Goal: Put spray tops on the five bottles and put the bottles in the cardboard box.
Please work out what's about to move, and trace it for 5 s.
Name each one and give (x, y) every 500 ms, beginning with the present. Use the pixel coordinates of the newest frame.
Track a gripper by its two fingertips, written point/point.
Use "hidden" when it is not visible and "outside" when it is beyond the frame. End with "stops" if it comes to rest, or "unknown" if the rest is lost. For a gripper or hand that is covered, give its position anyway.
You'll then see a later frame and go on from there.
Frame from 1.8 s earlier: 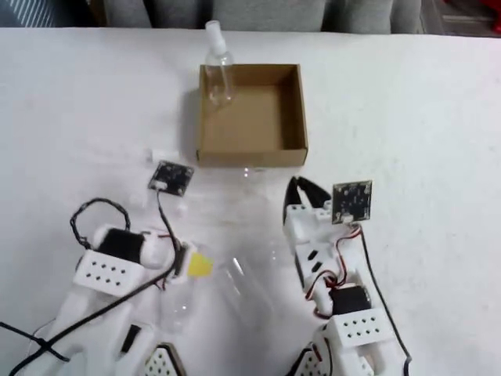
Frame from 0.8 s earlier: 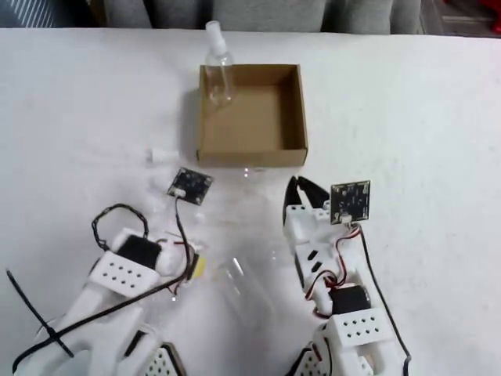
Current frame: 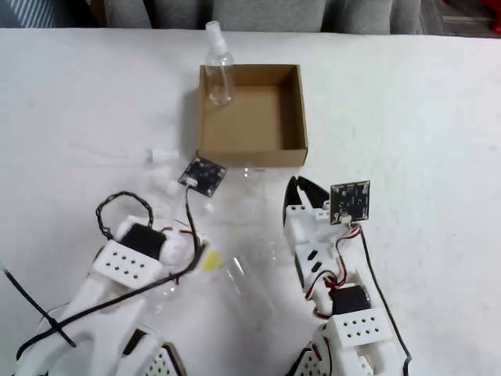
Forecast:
clear plastic bottle: (164, 294) (168, 296) (168, 296) (168, 296) (168, 296) (167, 297) (164, 293) (136, 265) (92, 237) (71, 235) (72, 226)
left gripper: (185, 254)/(221, 264) (177, 257)/(239, 290) (173, 261)/(230, 294) (169, 265)/(221, 298) (166, 270)/(214, 302) (167, 279)/(207, 305) (172, 282)/(190, 297) (147, 243)/(170, 248) (85, 216)/(106, 210) (64, 223)/(84, 214) (48, 224)/(87, 209)

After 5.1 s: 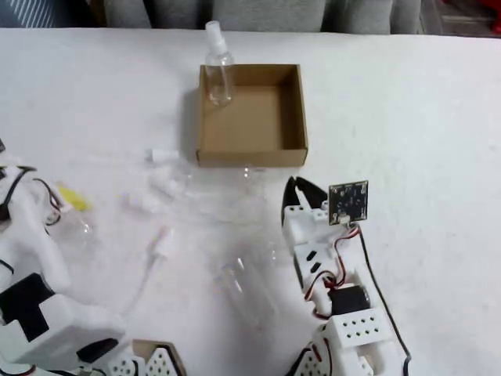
clear plastic bottle: (73, 223) (70, 222) (70, 222) (70, 222) hidden hidden hidden (86, 205) (85, 205) hidden hidden
left gripper: (45, 224)/(88, 208) (42, 237)/(56, 239) (72, 254)/(83, 259) (94, 255)/(104, 261) (107, 231)/(117, 236) (111, 215)/(120, 220) (100, 211)/(107, 222) (89, 208)/(94, 223) (81, 209)/(85, 225) (74, 214)/(80, 229) (76, 222)/(83, 238)
right gripper: (291, 176)/(297, 176) (291, 176)/(297, 176) (291, 176)/(297, 176) (289, 177)/(295, 177) (287, 177)/(293, 177) (286, 178)/(293, 178) (284, 179)/(290, 179) (281, 181)/(288, 180) (280, 182)/(287, 181) stops

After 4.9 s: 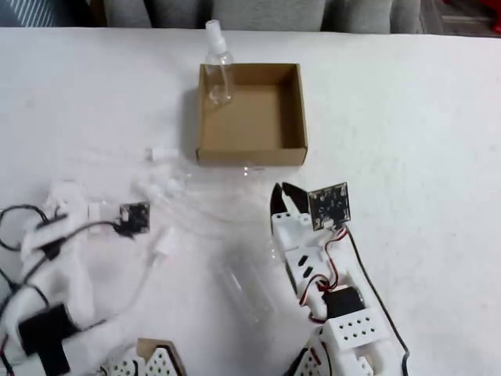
clear plastic bottle: hidden hidden (76, 210) (72, 222) (74, 226) (81, 222) (84, 222) (84, 222) (84, 221) (86, 217) (88, 213)
left gripper: (77, 219)/(83, 235) (71, 235)/(82, 252) (68, 232)/(87, 241) (66, 232)/(94, 232) (62, 237)/(104, 229) (52, 228)/(102, 216) (57, 213)/(97, 204) (69, 209)/(99, 203) (77, 206)/(104, 202) (81, 201)/(107, 197) (83, 199)/(107, 194)

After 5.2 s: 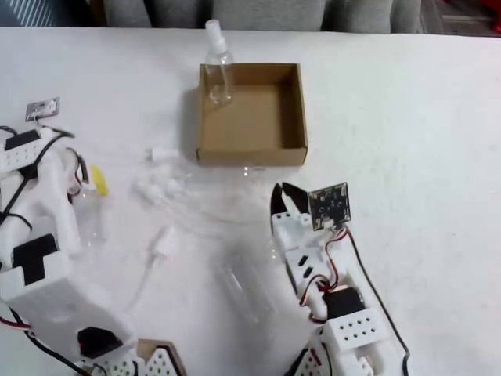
clear plastic bottle: (89, 213) (89, 213) (89, 213) (88, 212) (87, 210) (85, 208) (92, 207) (96, 204) (69, 192) (51, 196) (46, 203)
left gripper: (84, 198)/(106, 194) (81, 198)/(120, 190) (77, 193)/(120, 184) (76, 191)/(115, 182) (77, 190)/(110, 184) (78, 190)/(105, 186) (86, 188)/(111, 187) (91, 184)/(115, 184) (61, 174)/(85, 170) (40, 176)/(63, 170) (32, 182)/(54, 175)
right gripper: (277, 183)/(283, 182) (277, 183)/(283, 182) (277, 183)/(283, 182) (277, 183)/(283, 182) (277, 183)/(283, 182) (277, 183)/(283, 182) (275, 183)/(281, 182) (267, 187)/(274, 185) (242, 199)/(248, 196) (203, 222)/(208, 218) (169, 244)/(176, 237)

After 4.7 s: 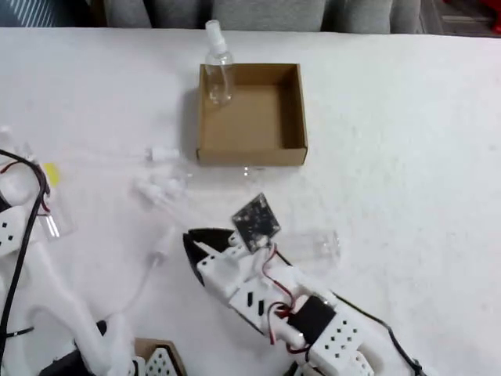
clear plastic bottle: (47, 202) (45, 203) (46, 205) (48, 207) (50, 208) (58, 204) (90, 198) (140, 196) (170, 196) stops
white spray top with tube: (154, 260) (154, 260) (154, 260) (154, 260) (155, 259) (163, 249) (199, 226) (260, 196) (294, 186) (288, 198) (283, 203)
white spray top with tube: (163, 202) (163, 202) (163, 202) (163, 202) (163, 202) (163, 202) (163, 202) hidden hidden (119, 241) (119, 241)
white spray top with tube: (180, 196) (180, 196) (180, 196) (180, 196) (179, 196) (176, 196) (174, 197) hidden hidden (133, 237) (133, 237)
left gripper: (34, 180)/(56, 174) (31, 182)/(52, 176) (31, 185)/(52, 179) (34, 187)/(56, 181) (36, 187)/(58, 182) (45, 184)/(67, 179) (77, 178)/(101, 175) (126, 172)/(148, 170) (122, 180)/(142, 178) (91, 192)/(105, 191) (109, 196)/(123, 196)
right gripper: (184, 233)/(189, 230) (159, 251)/(168, 242) (150, 256)/(164, 247) (153, 251)/(171, 246) (155, 246)/(173, 245) (160, 238)/(174, 238) (192, 219)/(206, 219) (252, 194)/(268, 195) (284, 184)/(304, 183) (277, 196)/(300, 192) (272, 205)/(294, 201)

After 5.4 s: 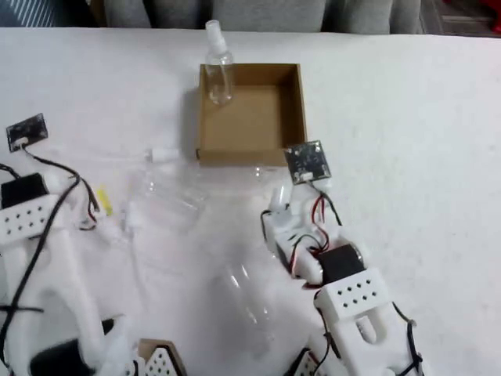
clear plastic bottle: (170, 198) (172, 196) (172, 196) (172, 196) (171, 198) (170, 199) (168, 201) (167, 206) (172, 208) (178, 209) (179, 209)
white spray top with tube: (277, 210) (258, 226) (255, 230) stops
clear plastic bottle: (243, 290) (238, 294) (236, 297) (234, 298) (233, 299) (232, 299) (228, 301) stops
left gripper: (94, 216)/(110, 214) (74, 228)/(94, 225) (86, 229)/(110, 229) (117, 216)/(141, 216) (134, 207)/(164, 200) (152, 197)/(187, 185) (145, 195)/(174, 182) (151, 192)/(173, 181) (152, 195)/(178, 182) (157, 200)/(189, 185) (163, 199)/(194, 183)
right gripper: (267, 211)/(287, 206) (247, 230)/(266, 222) (244, 235)/(262, 227) stops

